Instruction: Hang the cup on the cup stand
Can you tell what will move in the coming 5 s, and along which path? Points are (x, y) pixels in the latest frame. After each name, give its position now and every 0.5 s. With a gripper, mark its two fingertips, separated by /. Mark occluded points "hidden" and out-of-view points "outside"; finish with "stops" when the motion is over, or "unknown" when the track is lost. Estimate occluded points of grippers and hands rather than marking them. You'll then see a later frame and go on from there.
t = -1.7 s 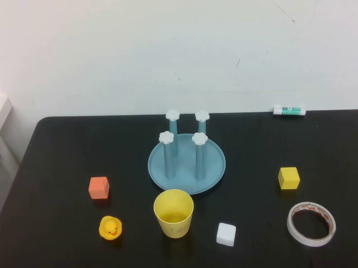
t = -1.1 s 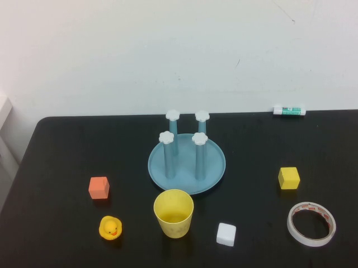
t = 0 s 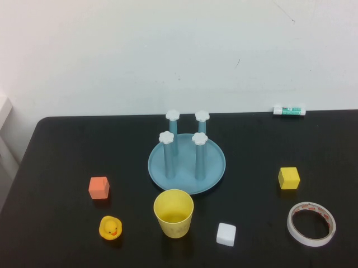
yellow plastic cup: (174, 213) (174, 213) (174, 213) (174, 213) (174, 215) (174, 216) (173, 217) (103, 192) (33, 166) (3, 171) (1, 195)
robot's right gripper: outside outside outside (292, 169)/(292, 169) (197, 195)/(203, 190) (178, 208)/(193, 195) (179, 206)/(180, 205) (125, 129)/(127, 128) (28, 103)/(30, 101) outside outside

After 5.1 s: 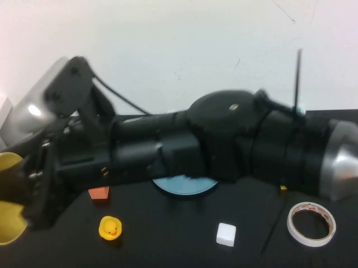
yellow plastic cup: (3, 198) (7, 185) (74, 109) (118, 102) (163, 94) (173, 97) (174, 120) (172, 125) stops
robot's left gripper: outside outside (71, 73)/(103, 99) (154, 55)/(168, 78) (179, 68)/(190, 89) (180, 76)/(192, 95) (178, 58)/(191, 75) outside outside outside (14, 246)/(14, 247)
robot's right gripper: outside (130, 170)/(134, 153) (312, 195)/(312, 194) outside outside outside outside outside outside stops

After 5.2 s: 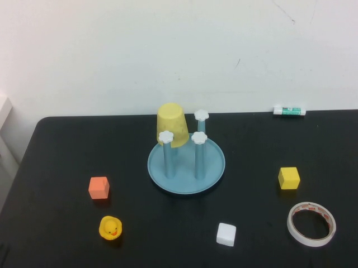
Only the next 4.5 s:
robot's left gripper: (1, 247)/(1, 247) outside outside stops

